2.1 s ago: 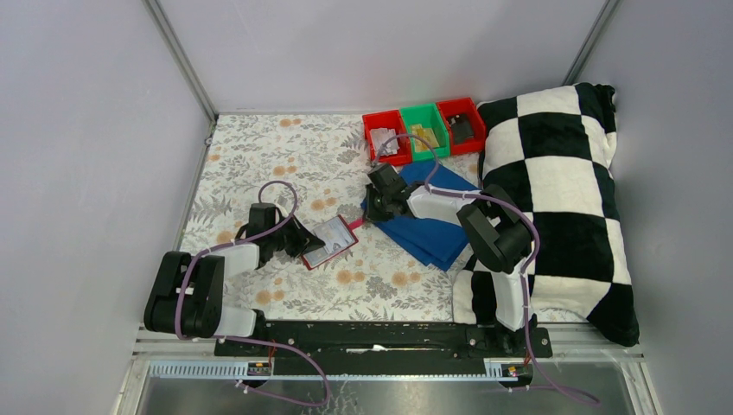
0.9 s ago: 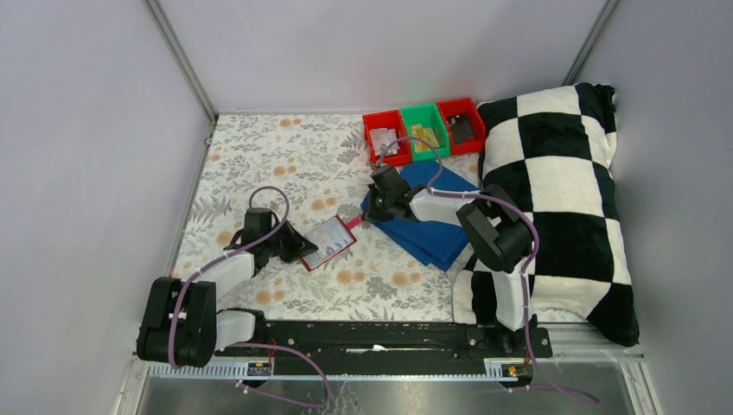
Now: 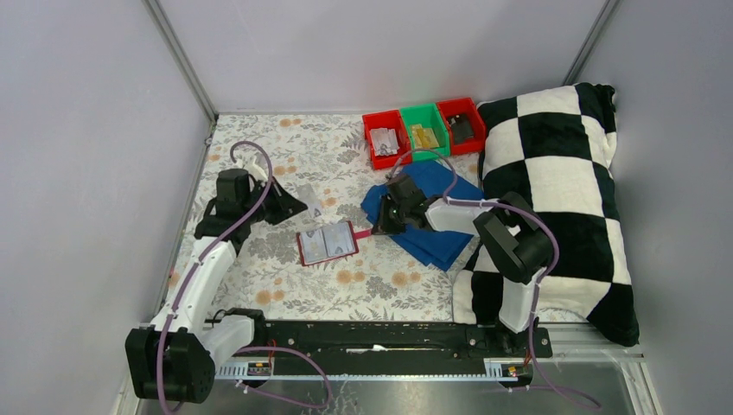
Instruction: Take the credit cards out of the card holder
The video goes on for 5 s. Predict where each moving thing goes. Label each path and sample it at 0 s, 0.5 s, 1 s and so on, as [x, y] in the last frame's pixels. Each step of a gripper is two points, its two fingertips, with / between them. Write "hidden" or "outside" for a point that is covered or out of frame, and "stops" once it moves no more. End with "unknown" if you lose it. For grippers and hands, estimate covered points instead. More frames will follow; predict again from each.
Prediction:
silver credit card: [309, 202] [332, 200] [339, 199] [340, 200] [359, 176] [393, 134] [390, 136] stops
robot's left gripper: [306, 206]/[306, 206] [326, 199]/[326, 199] [329, 199]/[329, 199] [329, 198]/[329, 198] [313, 197]/[327, 191] [301, 206]/[318, 199] [302, 223]/[320, 215] [302, 224]/[320, 216] [302, 226]/[321, 218] stops
robot's right gripper: [373, 231]/[374, 231] [368, 189]/[381, 192] [353, 184]/[354, 188] [340, 191]/[339, 192] [347, 163]/[347, 163] [393, 121]/[393, 121] [389, 134]/[389, 134] [384, 137]/[384, 137] [381, 136]/[381, 136] stops

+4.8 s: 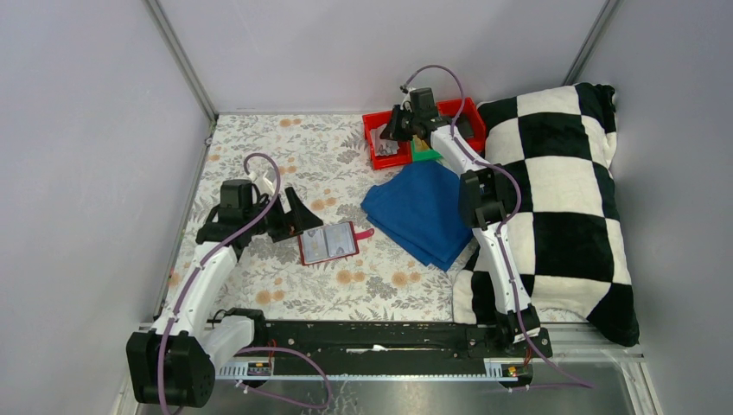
robot's left gripper: [303, 230]/[322, 221] [305, 227]/[323, 220] [306, 223]/[324, 215] [302, 234]/[321, 221] [304, 248]/[323, 237] [303, 249]/[324, 238] [304, 250]/[325, 239] [308, 243]/[331, 235] [307, 248]/[331, 240] [309, 249]/[332, 241] [313, 244]/[335, 237]
robot's right gripper: [380, 137]/[382, 137] [373, 136]/[384, 137] [390, 129]/[409, 131] [363, 231]/[382, 229] [350, 240]/[366, 240] [348, 239]/[364, 239] [348, 242]/[365, 242] [347, 242]/[365, 243] [348, 241]/[360, 243] stops

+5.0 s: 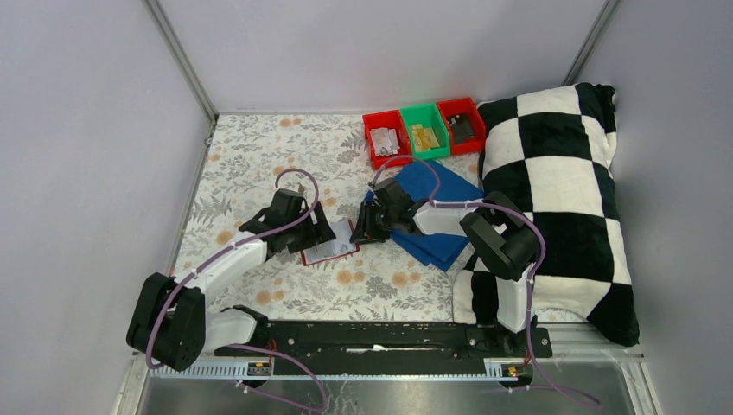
robot's left gripper: [313, 244]/[335, 236] [315, 244]/[337, 236] [315, 242]/[337, 234] [316, 234]/[336, 224] [317, 243]/[333, 230] [328, 240]/[342, 226] [328, 244]/[337, 236] [331, 242]/[337, 238] [333, 243]/[339, 238] stops
robot's right gripper: [351, 241]/[358, 242] [348, 240]/[359, 242] [365, 238]/[382, 239] [365, 227]/[375, 228] [353, 233]/[358, 233] [349, 233]/[353, 233] stops

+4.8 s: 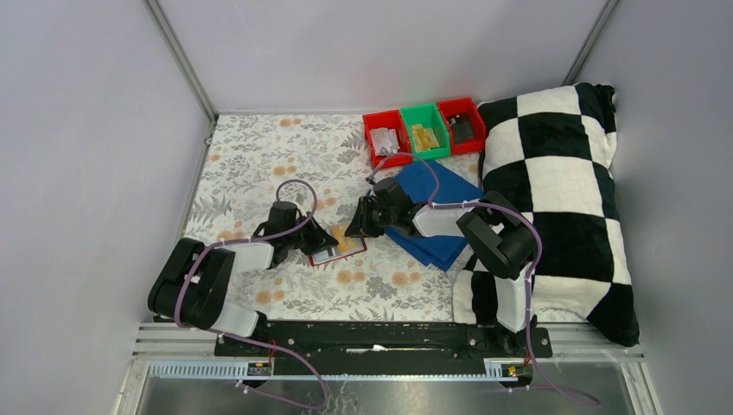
robot's right gripper: [346, 234]/[350, 235] [351, 233]/[355, 233] [351, 232]/[356, 232] [344, 228]/[348, 228] [350, 235]/[354, 236] [358, 239]/[362, 239] [364, 237]/[369, 237] [350, 232]/[355, 232] [346, 238]/[351, 238] stops

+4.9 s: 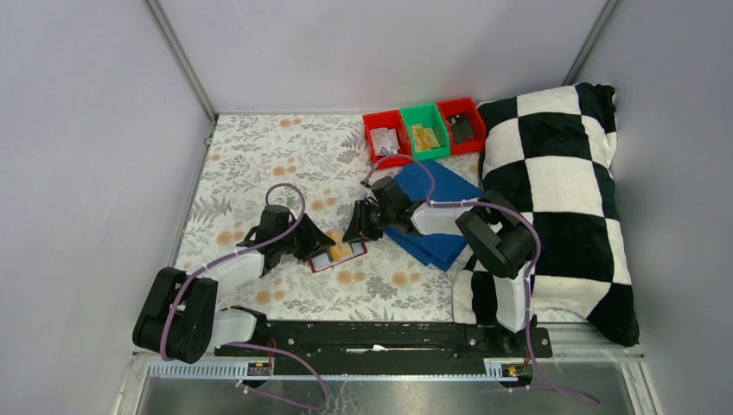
robot's left gripper: [326, 248]/[334, 242] [326, 248]/[333, 242] [325, 247]/[333, 241] [318, 239]/[329, 233] [321, 234]/[332, 228] [326, 234]/[334, 229] [319, 247]/[331, 240] stops

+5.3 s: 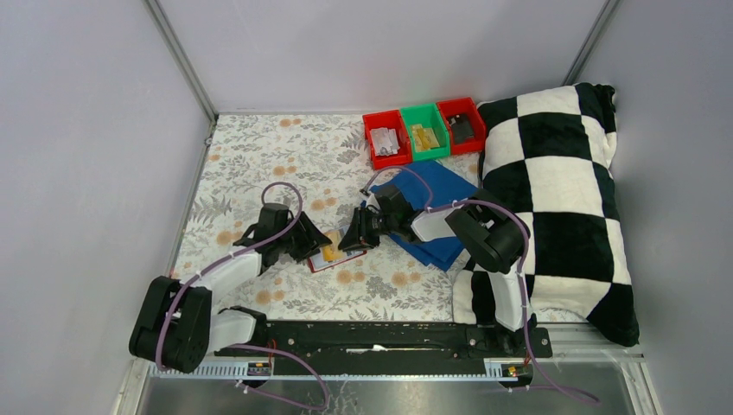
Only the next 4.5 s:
robot's left gripper: [318, 250]/[329, 241] [307, 261]/[318, 253] [313, 254]/[323, 245] [316, 249]/[326, 242] [317, 248]/[323, 243] [317, 245]/[319, 244] [314, 253]/[319, 249] stops

